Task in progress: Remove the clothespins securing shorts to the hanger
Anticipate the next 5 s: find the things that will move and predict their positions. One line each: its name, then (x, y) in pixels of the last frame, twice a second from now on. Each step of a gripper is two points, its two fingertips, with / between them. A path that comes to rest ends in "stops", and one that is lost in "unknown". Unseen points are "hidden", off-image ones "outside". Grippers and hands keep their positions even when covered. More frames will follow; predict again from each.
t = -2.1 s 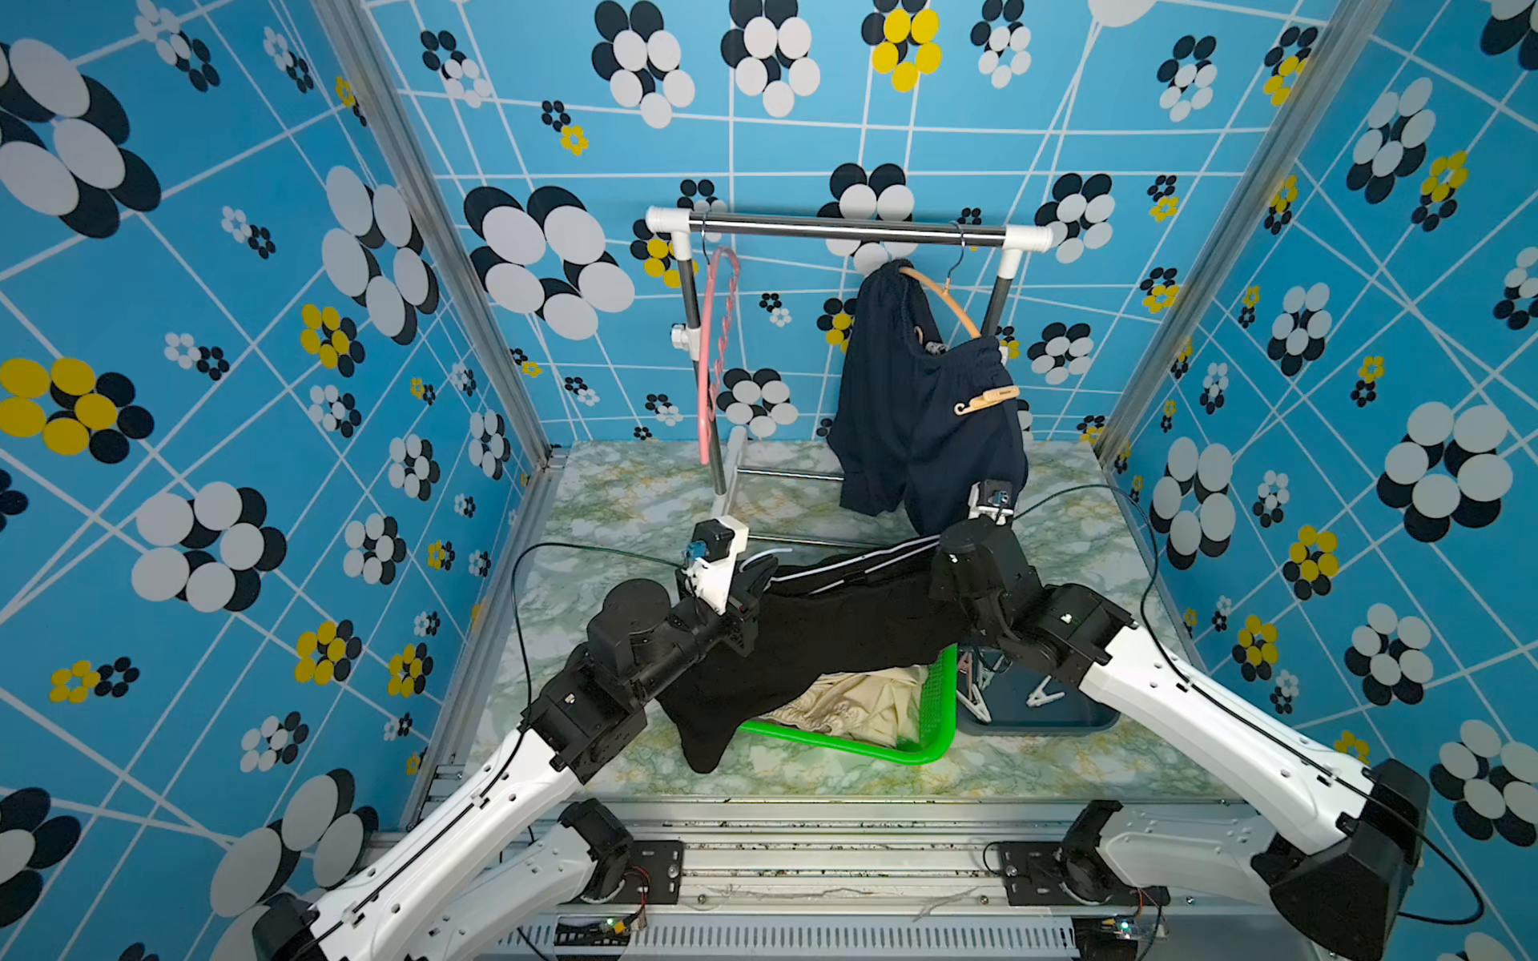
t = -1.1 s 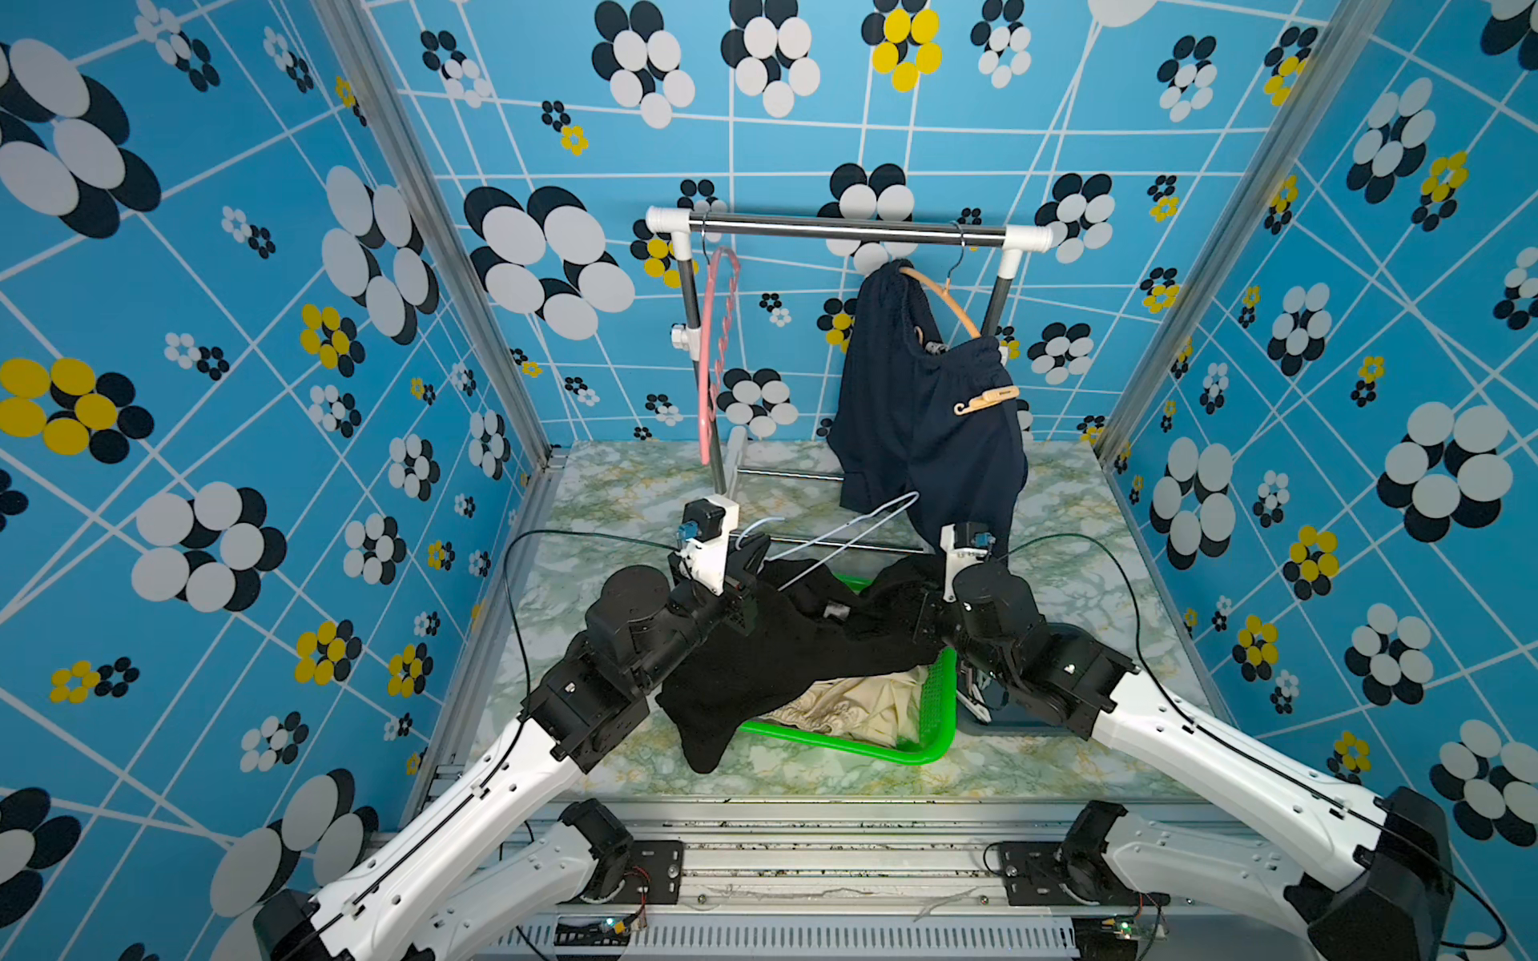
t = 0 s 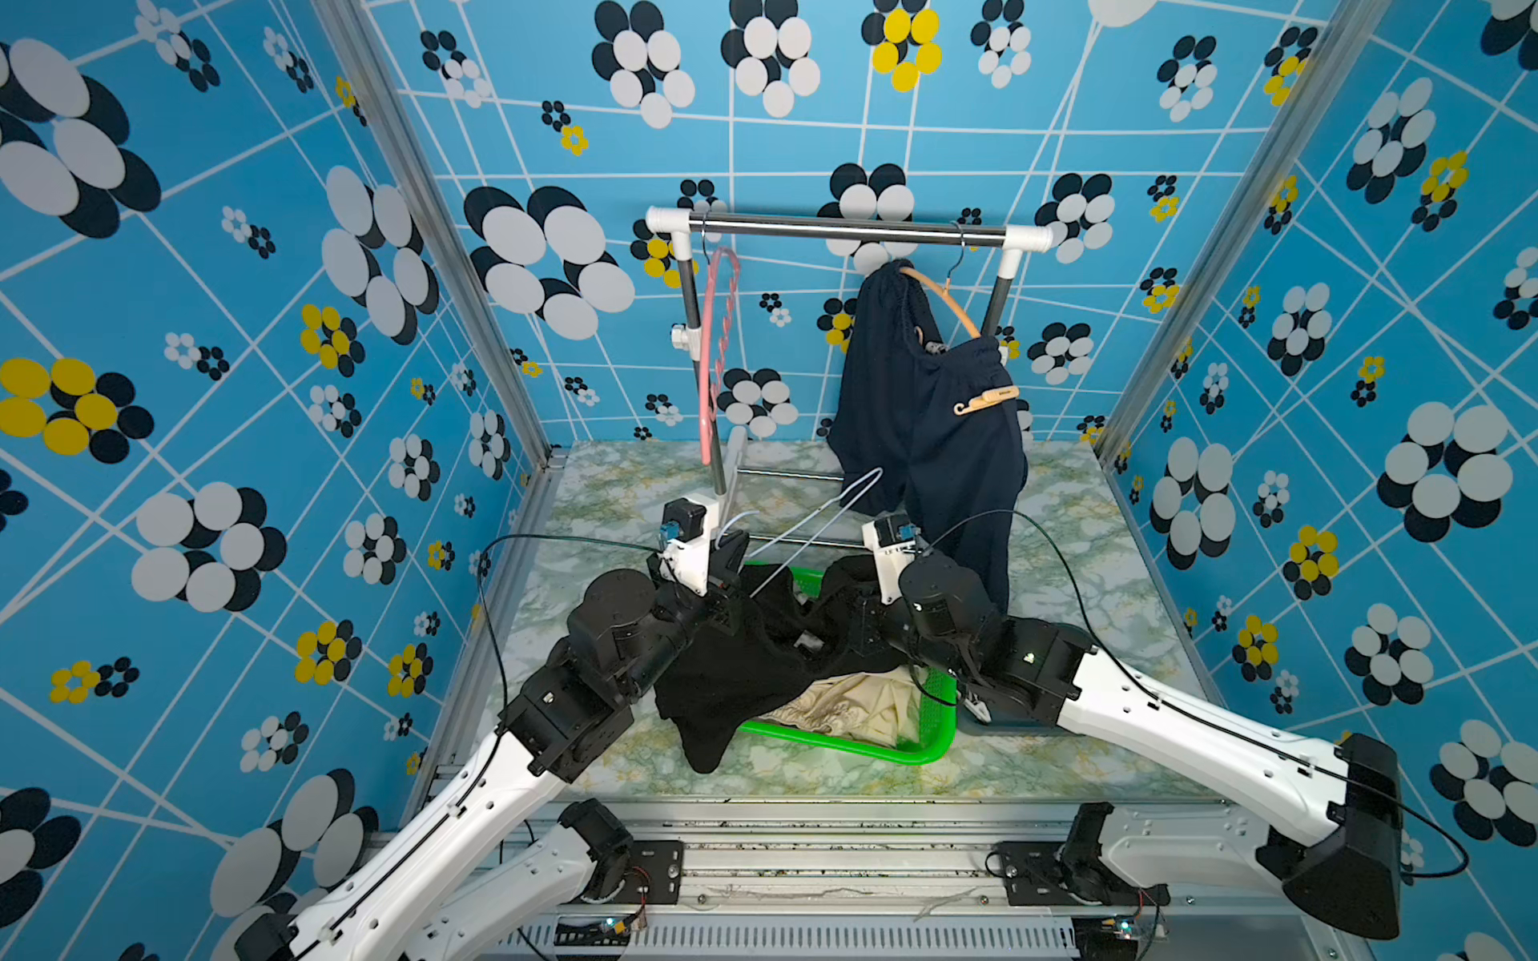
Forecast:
light blue wire hanger: (783, 538) (776, 533) (759, 513) (774, 525) (798, 538) (829, 560) (841, 555) (852, 553) (857, 558) (857, 564) (842, 575)
robot's left gripper: (743, 535)/(747, 537) (737, 533)/(742, 535) (719, 520)/(723, 521) (729, 521)/(734, 523) (765, 529)/(769, 532) (800, 549)/(804, 552) (814, 538)/(818, 541) (818, 545)/(822, 548) (833, 556)/(837, 559) (825, 551)/(828, 554) (812, 537)/(816, 540)
robot's right gripper: (836, 592)/(839, 591) (837, 582)/(840, 582) (778, 567)/(781, 565) (821, 595)/(824, 593) (892, 618)/(895, 618) (898, 620)/(911, 619) (862, 583)/(885, 578) (858, 553)/(885, 545) (851, 545)/(871, 540) (856, 562)/(874, 558) (855, 576)/(875, 562)

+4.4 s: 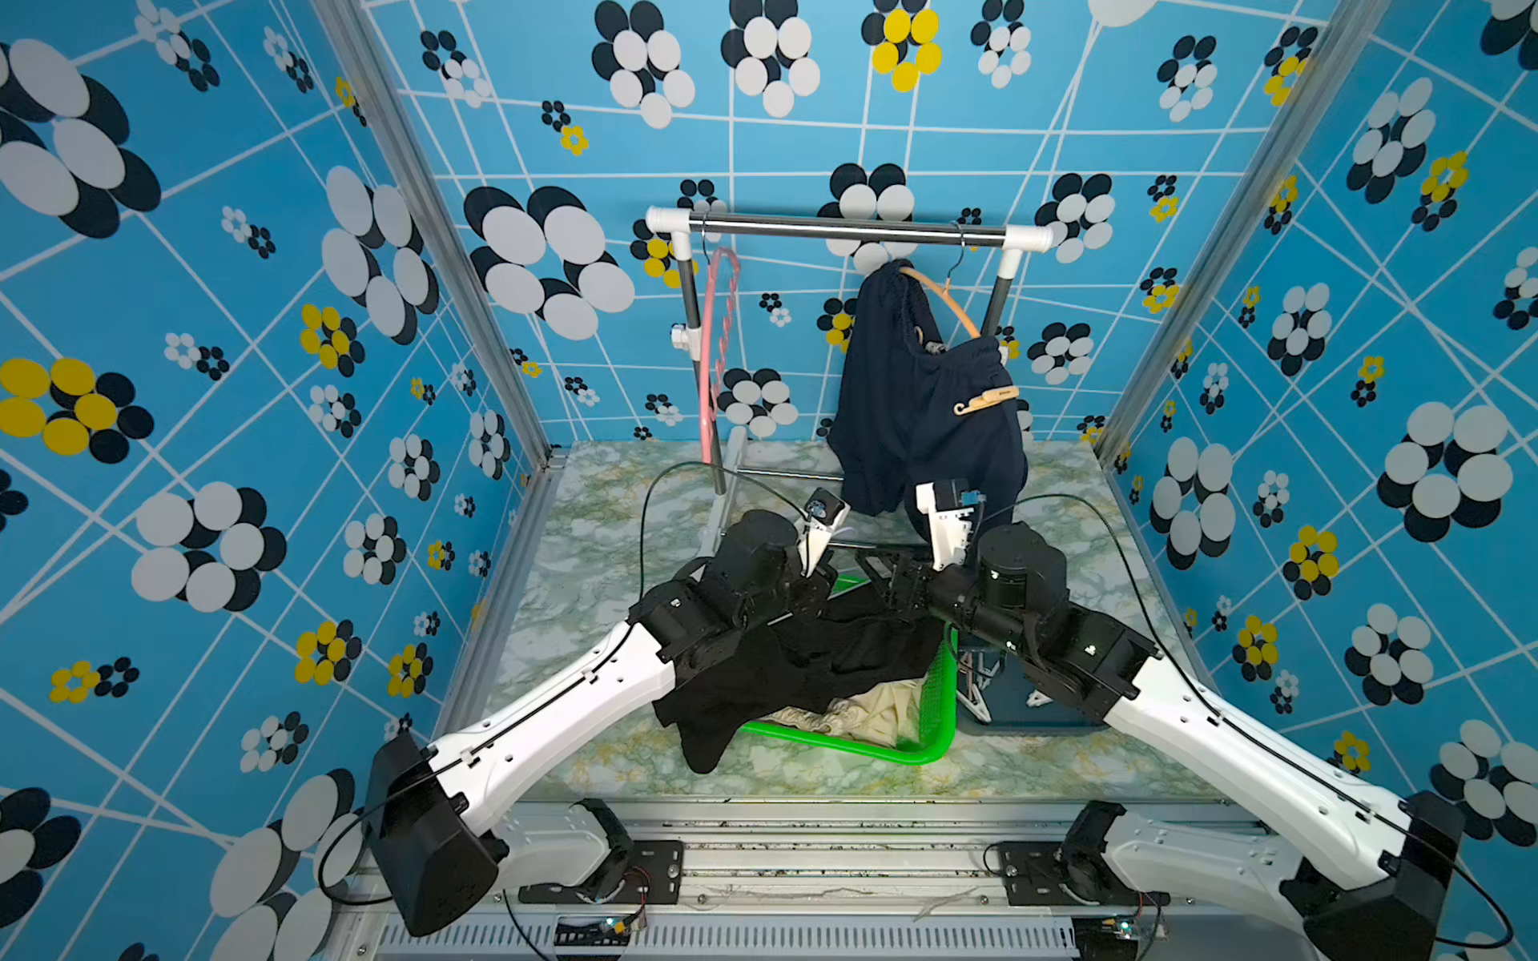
light blue wire hanger: (860, 562) (845, 573) (829, 584) (831, 589) (851, 591) (852, 586) (853, 581) (859, 567) (868, 546) (878, 525) (876, 513)
robot's left gripper: (827, 553)/(831, 556) (814, 540)/(818, 543) (823, 549)/(827, 552) (831, 551)/(835, 554) (825, 537)/(834, 543) (812, 555)/(825, 574) (819, 534)/(826, 555) (801, 556)/(805, 571) (802, 566)/(802, 569) (826, 534)/(827, 537) (807, 509)/(809, 513)
robot's right gripper: (857, 554)/(876, 551) (855, 578)/(874, 565) (849, 573)/(869, 553) (843, 577)/(856, 559) (853, 582)/(855, 579) (873, 579)/(874, 576) (874, 579)/(875, 577) (875, 579)/(876, 576) (880, 577)/(881, 574) (898, 542)/(912, 525) (919, 547)/(964, 506)

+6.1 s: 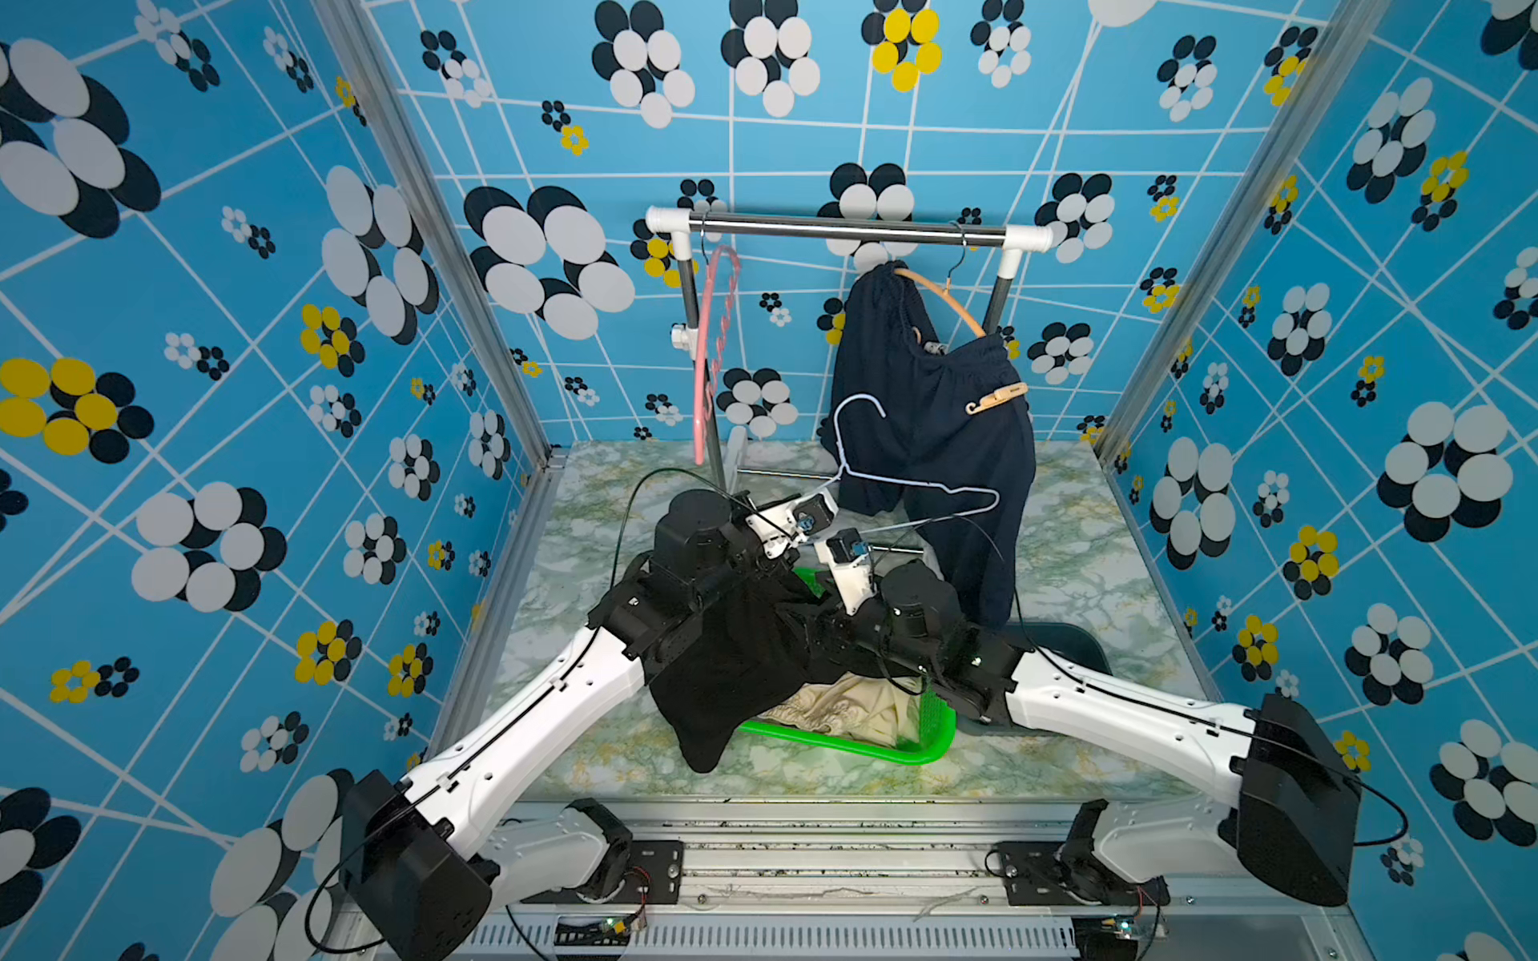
black shorts: (750, 646) (745, 646) (740, 649) (738, 656) (748, 652) (757, 647) (809, 624) (844, 611) (840, 628) (833, 647) (831, 660)
light blue wire hanger: (868, 490) (851, 480) (819, 473) (791, 459) (794, 386) (797, 313) (795, 308) (774, 321) (741, 341) (722, 377) (723, 420)
robot's left gripper: (797, 497)/(799, 501) (789, 488)/(791, 491) (758, 479)/(761, 482) (725, 492)/(729, 494) (749, 455)/(753, 457) (748, 382)/(753, 383) (740, 379)/(745, 380) (713, 388)/(718, 390) (684, 409)/(689, 410) (665, 440)/(669, 441) (667, 479)/(672, 481)
robot's right gripper: (777, 607)/(814, 578) (754, 610)/(760, 604) (734, 617)/(735, 615) (712, 627)/(713, 626) (728, 628)/(729, 626) (781, 610)/(782, 608) (897, 545)/(899, 544) (920, 522)/(923, 521) (818, 564)/(820, 562) (764, 595)/(766, 594) (765, 631)/(766, 630)

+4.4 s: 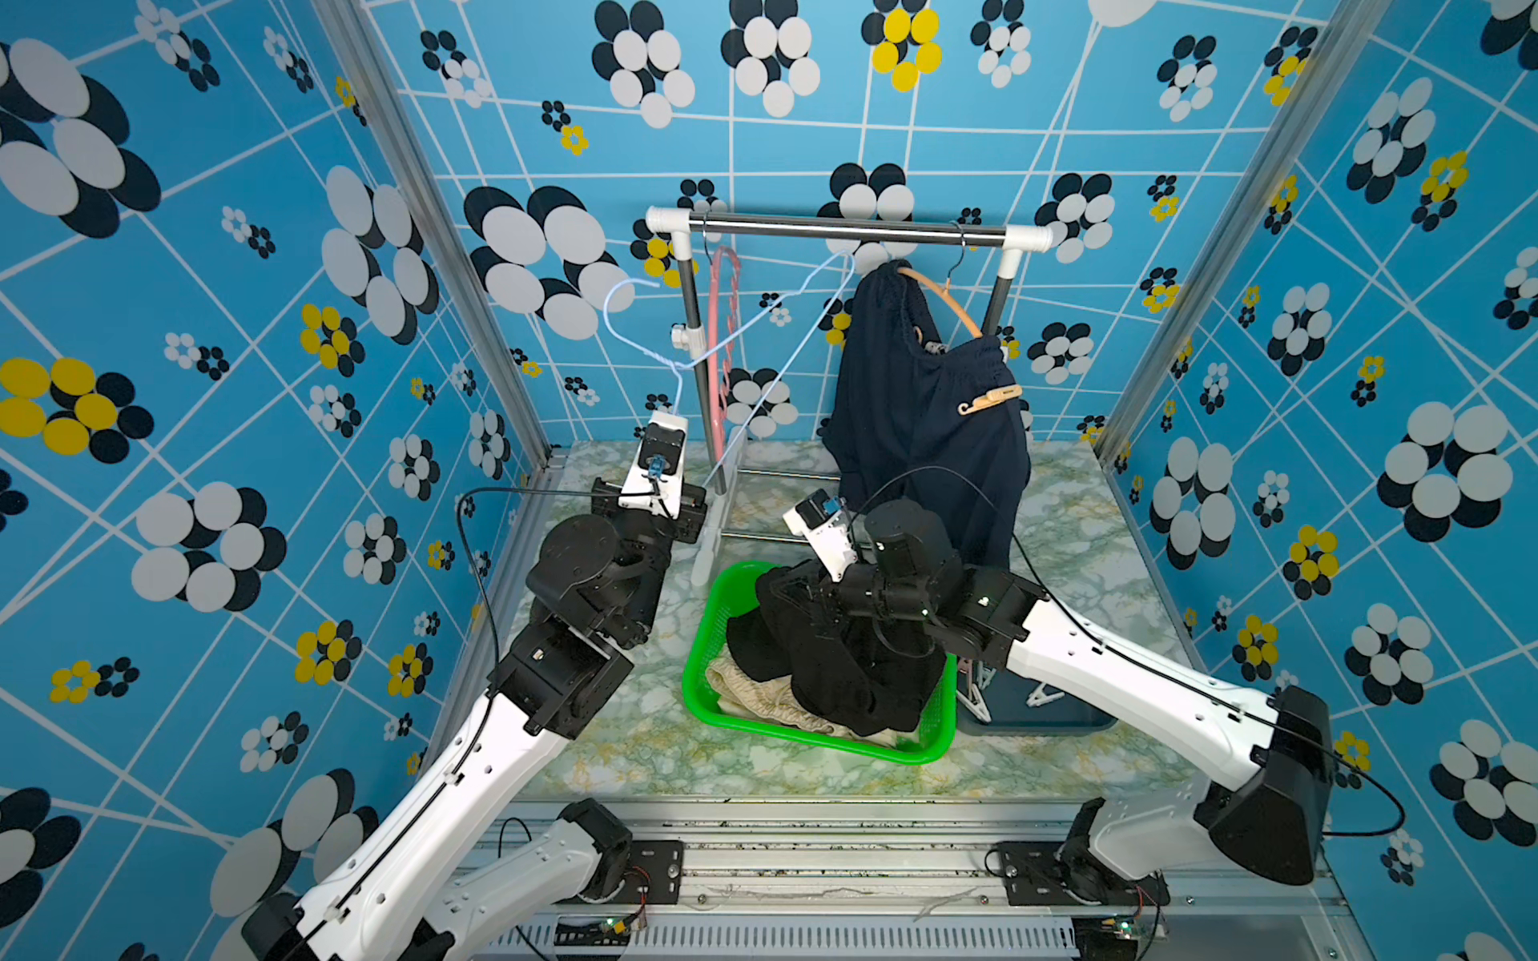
light blue wire hanger: (723, 368) (719, 416) (743, 440) (771, 455) (809, 472) (836, 492) (837, 505) (829, 522) (808, 547) (798, 566) (788, 585)
robot's left gripper: (668, 433)/(673, 435) (666, 474)/(671, 476) (674, 493)/(678, 495) (713, 486)/(716, 489) (745, 496)/(748, 499) (769, 518)/(772, 521) (779, 529)/(781, 532) (770, 526)/(797, 556) (737, 573)/(769, 608) (743, 593)/(765, 619) (754, 606)/(761, 614)
robot's right gripper: (772, 588)/(773, 586) (765, 628)/(766, 627) (761, 640)/(772, 634) (795, 581)/(819, 571) (844, 511)/(866, 500) (807, 467)/(834, 451) (794, 466)/(807, 458) (802, 474)/(804, 473) (799, 504)/(800, 502) (786, 534)/(787, 532) (783, 539)/(784, 537)

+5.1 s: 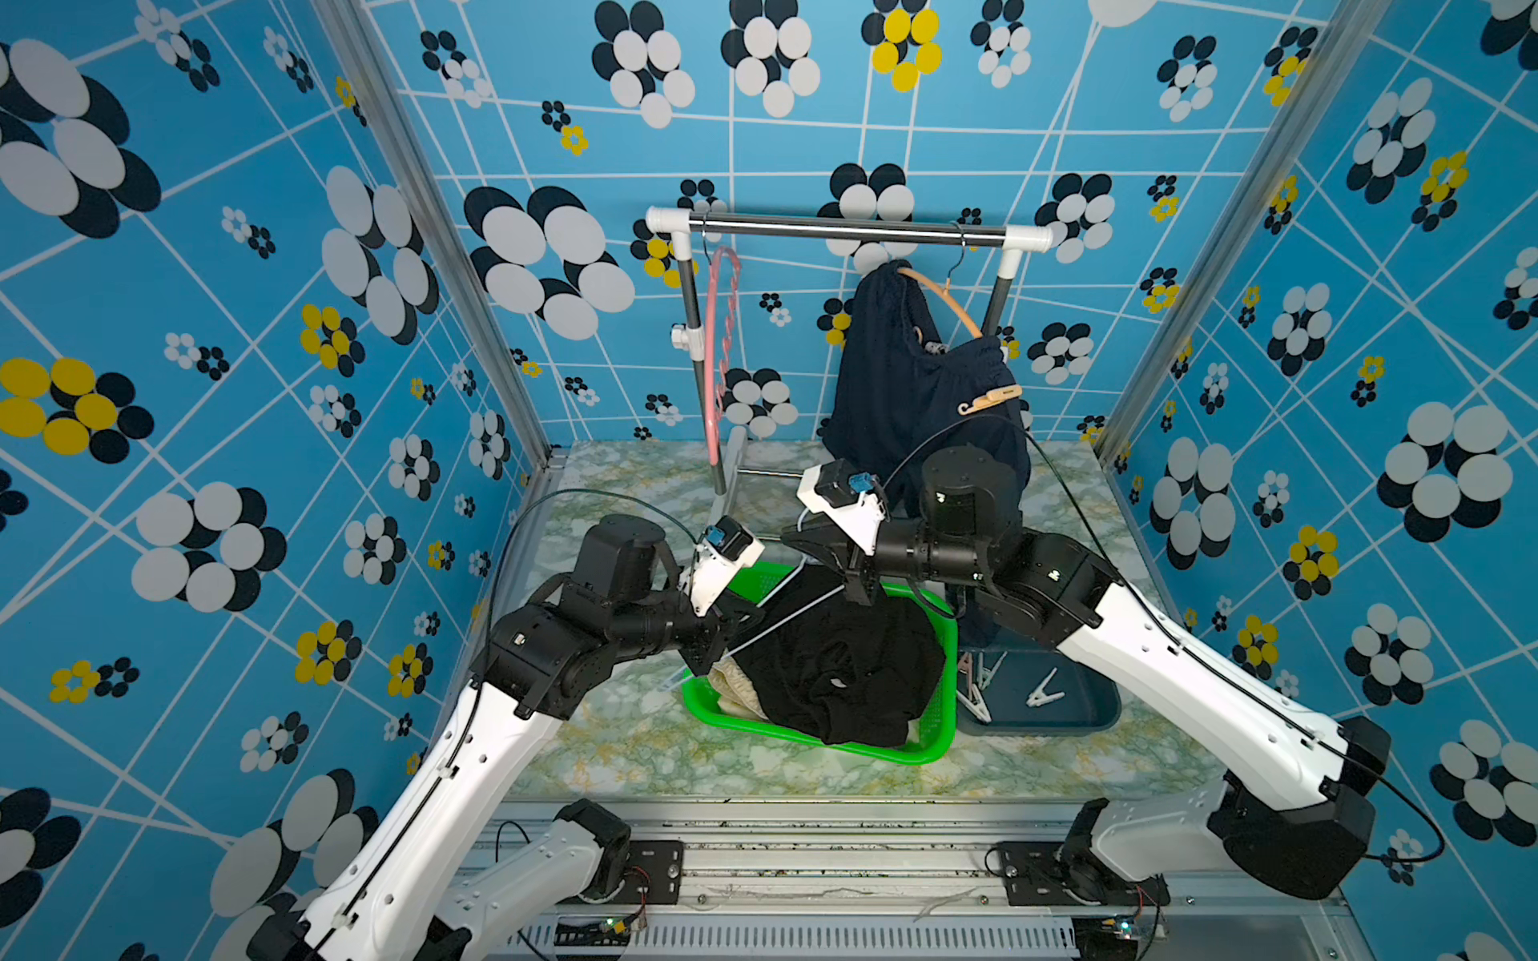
light blue wire hanger: (786, 589) (776, 527) (766, 446) (771, 349) (764, 304) (773, 300) (778, 308) stops
beige clothespin: (990, 399) (990, 399) (990, 399) (990, 399) (990, 399) (990, 399) (990, 399) (990, 399) (990, 399) (988, 399) (930, 399)
robot's left gripper: (759, 612)/(762, 616) (742, 595)/(745, 597) (727, 524)/(731, 526) (755, 410)/(758, 411) (761, 366)/(764, 366) (778, 354)/(781, 354) (783, 361)/(790, 361) (751, 420)/(787, 426) (769, 452)/(810, 469) (835, 464)/(875, 487) (876, 466)/(912, 487)
robot's right gripper: (783, 539)/(783, 537) (790, 554)/(808, 514) (870, 573)/(926, 531) (894, 574)/(956, 549) (894, 584)/(956, 562) (886, 585)/(947, 565) (882, 585)/(943, 566) (934, 572)/(1000, 562) (1046, 522)/(1100, 533) (1022, 476)/(1060, 493) (934, 484)/(961, 495)

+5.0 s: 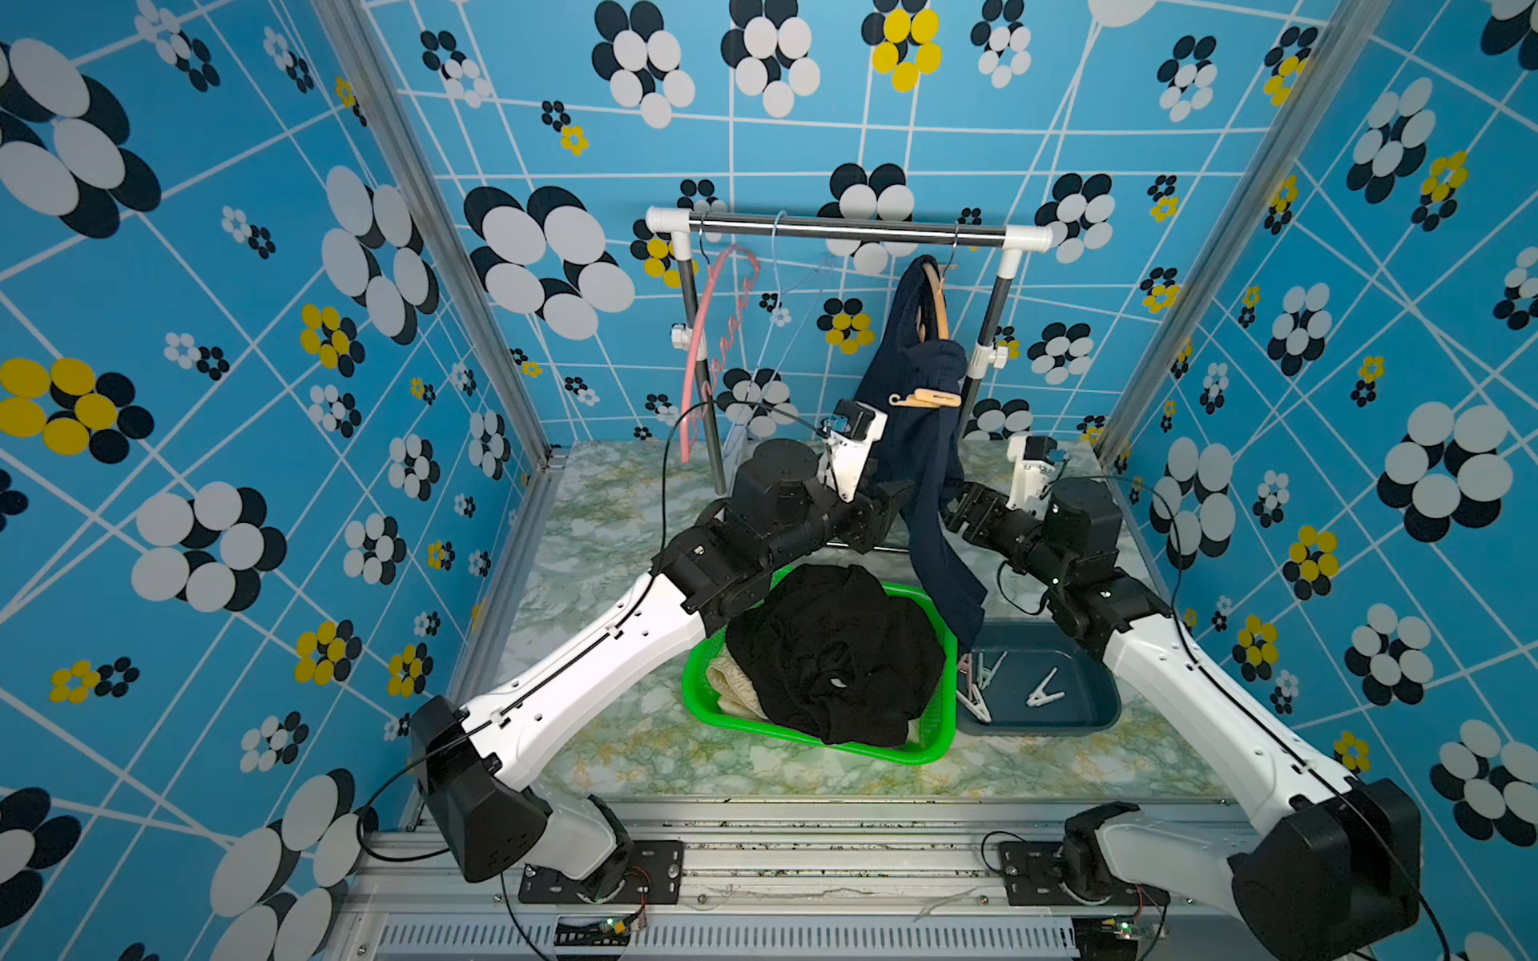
navy shorts: (920, 442) (927, 447) (923, 447) (923, 445) (923, 444) (908, 436) (886, 424) (860, 411) (837, 404) (815, 429) (805, 432)
wooden hanger: (940, 305) (940, 305) (937, 305) (935, 303) (934, 302) (914, 297) (887, 291) (861, 286) (841, 292) (826, 329) (803, 327)
beige clothespin: (925, 399) (898, 394) (894, 394) (889, 392) (884, 390) (864, 384) (838, 376) (813, 374) (791, 383) (755, 434) (711, 459)
peach clothespin: hidden hidden hidden hidden hidden hidden hidden (925, 216) (906, 235) (906, 277) (908, 247)
robot's left gripper: (877, 466)/(913, 487) (886, 441)/(917, 455) (892, 426)/(913, 434) (893, 415)/(911, 421) (897, 410)/(905, 412) (889, 407)/(897, 409) (850, 388)/(858, 391) (830, 389)/(837, 392) (808, 395)/(816, 398) (778, 455)/(786, 459) (719, 495)/(727, 503)
robot's right gripper: (930, 484)/(956, 494) (888, 496)/(914, 504) (881, 499)/(906, 506) (875, 500)/(900, 507) (874, 497)/(902, 504) (903, 501)/(952, 509) (931, 508)/(986, 516) (934, 513)/(989, 522) (935, 519)/(991, 528) (956, 518)/(1014, 529) (976, 526)/(1037, 538)

